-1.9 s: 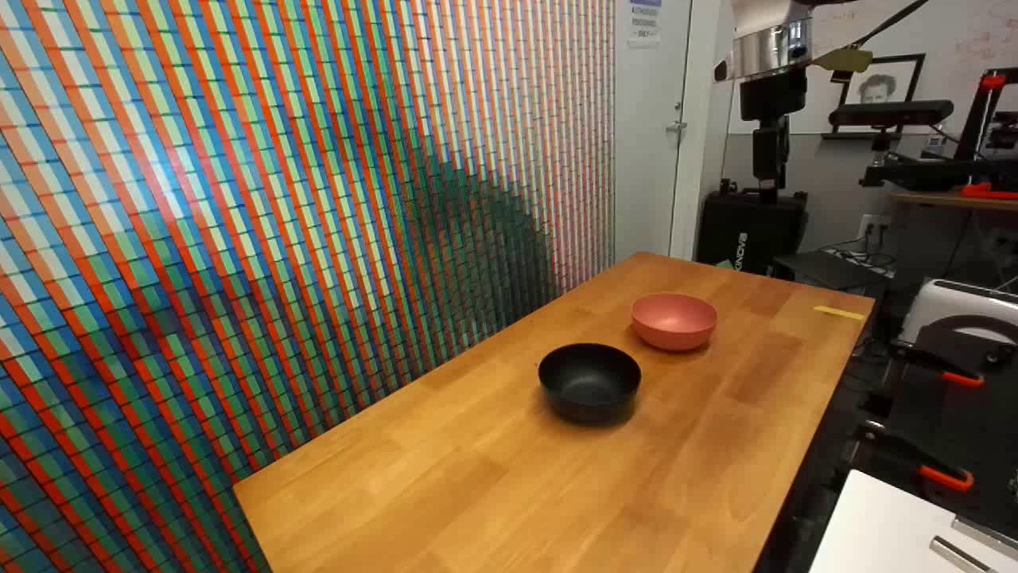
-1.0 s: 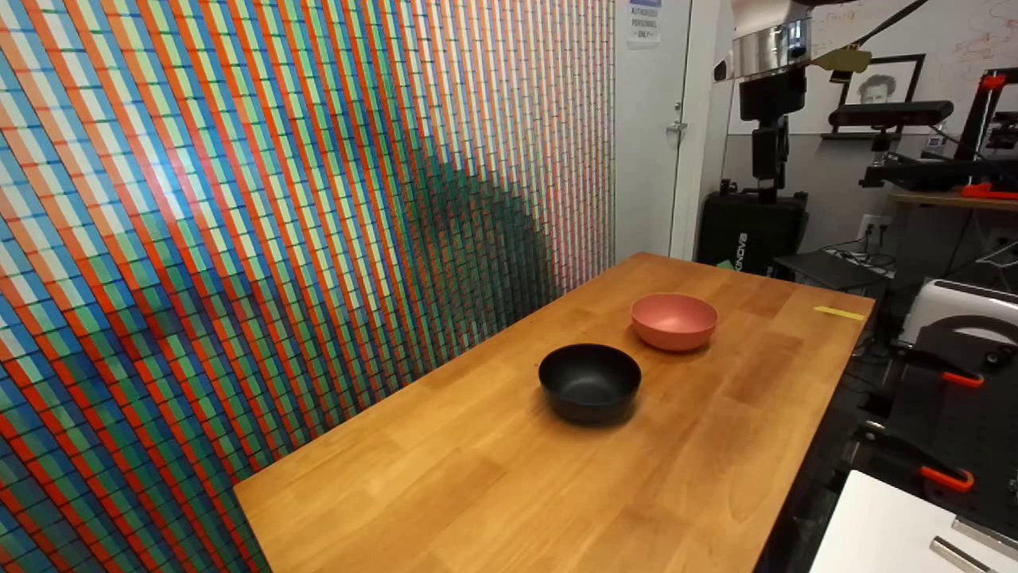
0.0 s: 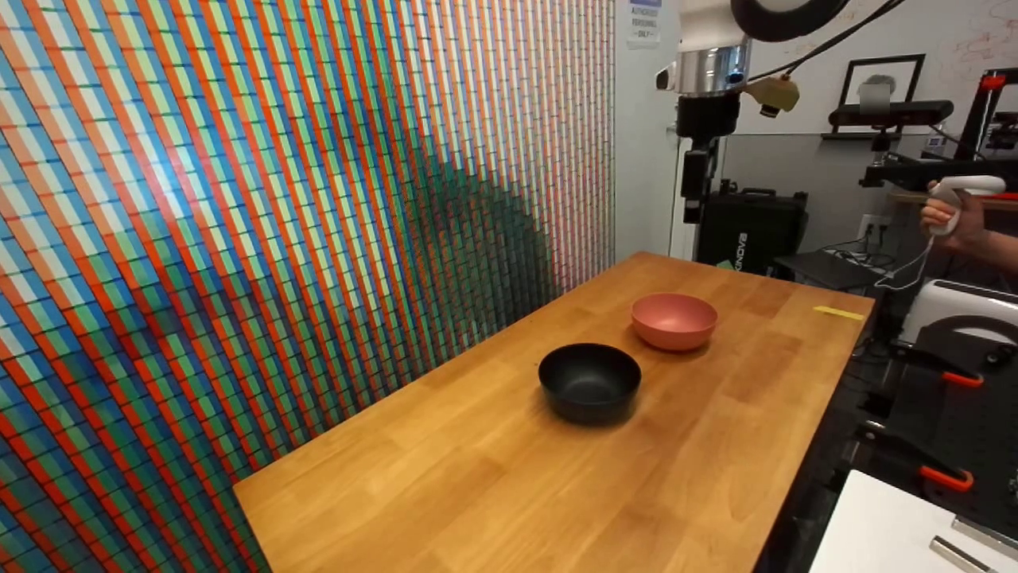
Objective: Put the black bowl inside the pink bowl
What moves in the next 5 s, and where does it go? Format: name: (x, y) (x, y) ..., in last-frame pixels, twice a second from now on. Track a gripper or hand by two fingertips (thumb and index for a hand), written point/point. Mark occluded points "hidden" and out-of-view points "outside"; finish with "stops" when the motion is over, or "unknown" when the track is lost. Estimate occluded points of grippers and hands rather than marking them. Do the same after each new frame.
black bowl: (590, 384) (590, 384) (590, 384) (590, 384) (590, 384) (590, 384) (600, 385) (605, 373) (597, 343) (609, 308) (641, 291)
human hand: (937, 185)/(927, 201) (930, 213)/(917, 222) (923, 242)/(906, 244) (922, 269)/(909, 265) (924, 287)/(910, 285) (927, 292)/(912, 290) (928, 276)/(913, 275) (927, 248)/(912, 248) (930, 223)/(916, 224) (946, 214)/(933, 221) (969, 218)/(956, 226)
gripper: (701, 204)/(692, 223) (654, 244)/(643, 269) (634, 283)/(622, 313) (634, 306)/(623, 336) (635, 328)/(622, 358) (638, 348)/(625, 378) (633, 362)/(627, 375) (620, 342)/(619, 344) (618, 315)/(617, 316) (630, 282)/(628, 283) (667, 265)/(666, 266)

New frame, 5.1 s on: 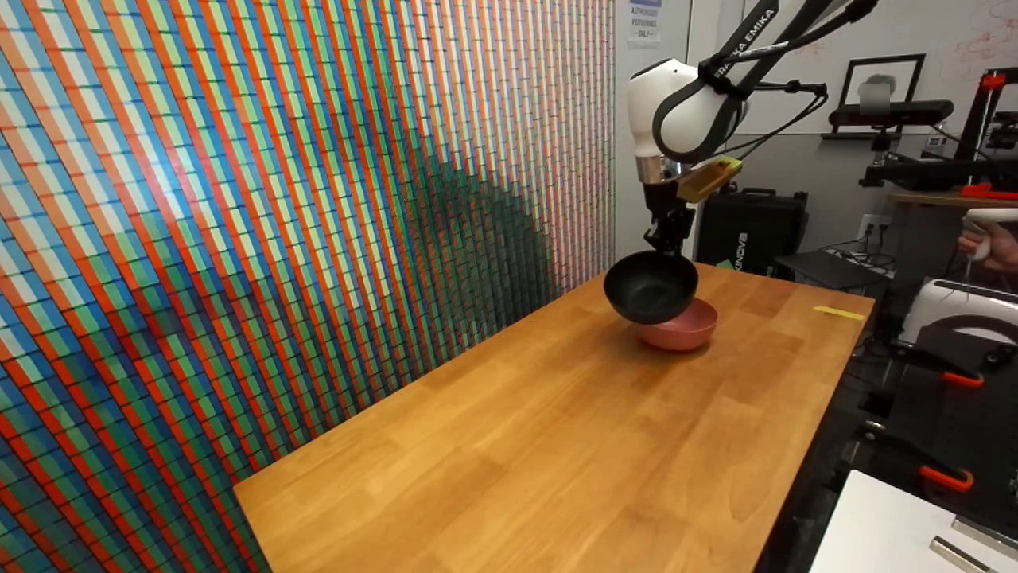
black bowl: (651, 288) (675, 291) (681, 295) (679, 299) (677, 309) stops
human hand: (975, 220)/(962, 228) (969, 233)/(955, 244) (947, 239)/(934, 247) (935, 242)/(923, 250) (934, 245)/(923, 254) (935, 241)/(923, 249) (936, 212)/(921, 213) (925, 196)/(909, 197) (914, 187)/(897, 191) (922, 187)/(903, 192) (985, 224)/(974, 230)
gripper: (677, 264)/(675, 265) (705, 268)/(703, 269) (708, 272)/(707, 273) (703, 271)/(702, 272) (703, 276)/(700, 278) (709, 278)/(692, 291) (688, 260)/(665, 279) (654, 245)/(632, 265) (636, 233)/(615, 253) stops

